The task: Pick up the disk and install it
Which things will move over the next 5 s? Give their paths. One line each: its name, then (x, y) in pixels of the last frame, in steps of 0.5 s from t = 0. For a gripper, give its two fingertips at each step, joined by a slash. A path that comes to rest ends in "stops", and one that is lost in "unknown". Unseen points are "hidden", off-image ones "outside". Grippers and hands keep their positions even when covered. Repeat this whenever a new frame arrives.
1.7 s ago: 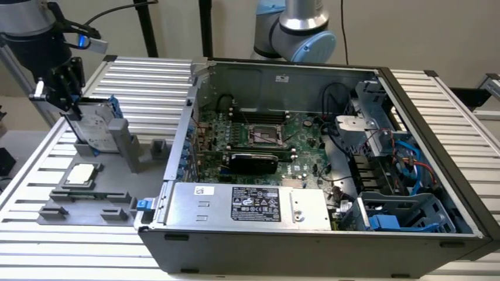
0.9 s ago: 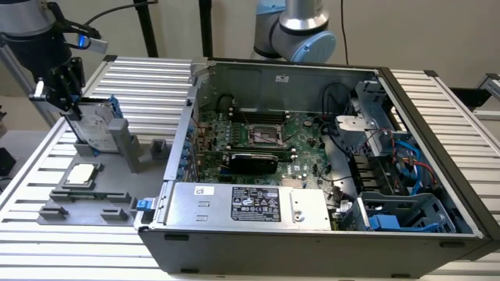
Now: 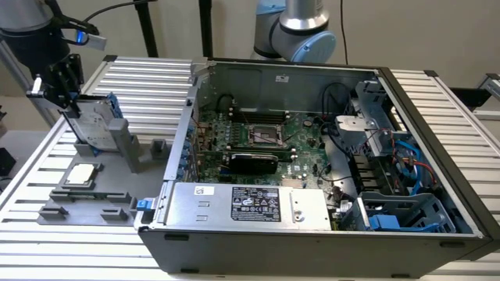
hard disk in blue caddy: (98, 124) (96, 120) (93, 114) (91, 105) (88, 96) (85, 88) (83, 79) (85, 66) (90, 56) (98, 50) (107, 47)
gripper: (63, 116)/(63, 116) (61, 112)/(61, 112) (57, 106)/(57, 106) (52, 97)/(52, 97) (47, 87)/(47, 87) (44, 75)/(44, 75) (45, 63)/(45, 63) (50, 49)/(50, 49) (58, 36)/(58, 36) (69, 28)/(69, 28) (85, 26)/(85, 26)

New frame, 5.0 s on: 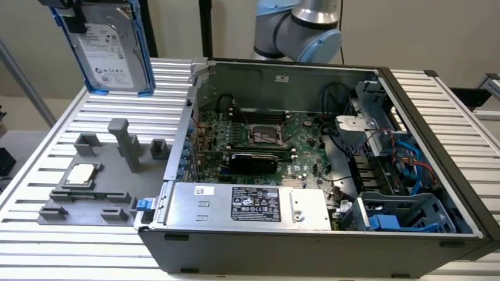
hard disk in blue caddy: (107, 47) (118, 45) (130, 44) (143, 44) (156, 45) (171, 46) (190, 48) (209, 51) (228, 53) (246, 57) (265, 60)
gripper: (85, 26)/(85, 26) (101, 23)/(101, 23) (118, 20)/(118, 20) (135, 19)/(135, 19) (153, 20)/(153, 20) (172, 21)/(172, 21) (194, 24)/(194, 24) (212, 26)/(212, 26) (230, 29)/(230, 29) (248, 32)/(248, 32) (266, 34)/(266, 34)

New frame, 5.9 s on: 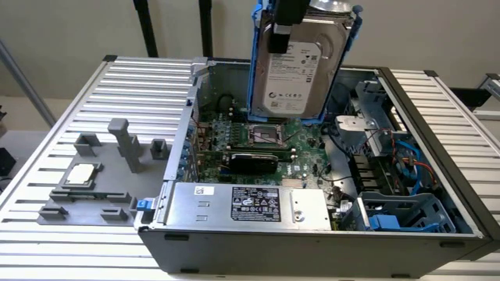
hard disk in blue caddy: (298, 66) (316, 71) (332, 75) (348, 80) (362, 86) (377, 92) (391, 99) (406, 106) (420, 113) (436, 121) (453, 130)
gripper: (297, 40)/(297, 40) (314, 43)/(314, 43) (329, 46)/(329, 46) (342, 50)/(342, 50) (356, 55)/(356, 55) (369, 61)/(369, 61) (382, 66)/(382, 66) (396, 71)/(396, 71) (409, 76)/(409, 76) (422, 82)/(422, 82) (434, 88)/(434, 88)

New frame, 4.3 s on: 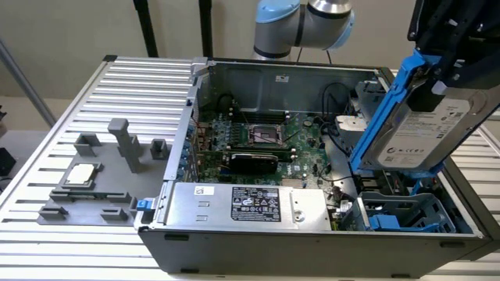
hard disk in blue caddy: (429, 117) (446, 126) (455, 132) (459, 136) (459, 136) (459, 136) (458, 136) (458, 136) (454, 143) (448, 152) (443, 161)
gripper: (417, 80)/(417, 80) (429, 85)/(429, 85) (438, 91)/(438, 91) (439, 92)/(439, 92) (439, 92)/(439, 92) (439, 92)/(439, 92) (439, 92)/(439, 92) (439, 93)/(439, 93) (436, 99)/(436, 99) (434, 106)/(434, 106) (432, 113)/(432, 113)

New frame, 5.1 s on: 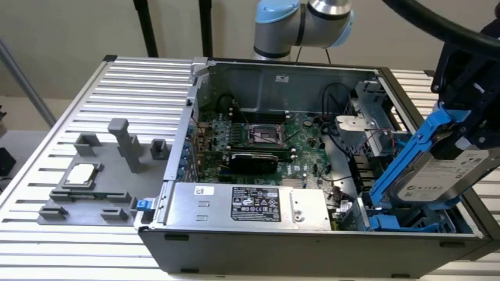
hard disk in blue caddy: (442, 162) (437, 166) (435, 168) (433, 171) (431, 173) (430, 174) (428, 176) (426, 178) (424, 180) (422, 183) (420, 185)
gripper: (431, 114)/(431, 114) (429, 118)/(429, 118) (426, 120)/(426, 120) (425, 121)/(425, 121) (423, 123)/(423, 123) (422, 125)/(422, 125) (421, 126)/(421, 126) (419, 127)/(419, 127) (417, 128)/(417, 128) (415, 130)/(415, 130) (413, 131)/(413, 131)

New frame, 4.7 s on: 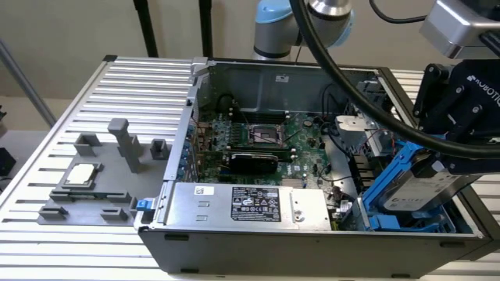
hard disk in blue caddy: (421, 183) (419, 185) (416, 188) (413, 190) (411, 193) (408, 196) (405, 199) (403, 201) (401, 203) (399, 205) (397, 207)
gripper: (414, 130)/(414, 130) (412, 132)/(412, 132) (410, 134)/(410, 134) (407, 136)/(407, 136) (405, 137)/(405, 137) (402, 139)/(402, 139) (399, 141)/(399, 141) (396, 143)/(396, 143) (394, 145)/(394, 145) (392, 147)/(392, 147) (391, 149)/(391, 149)

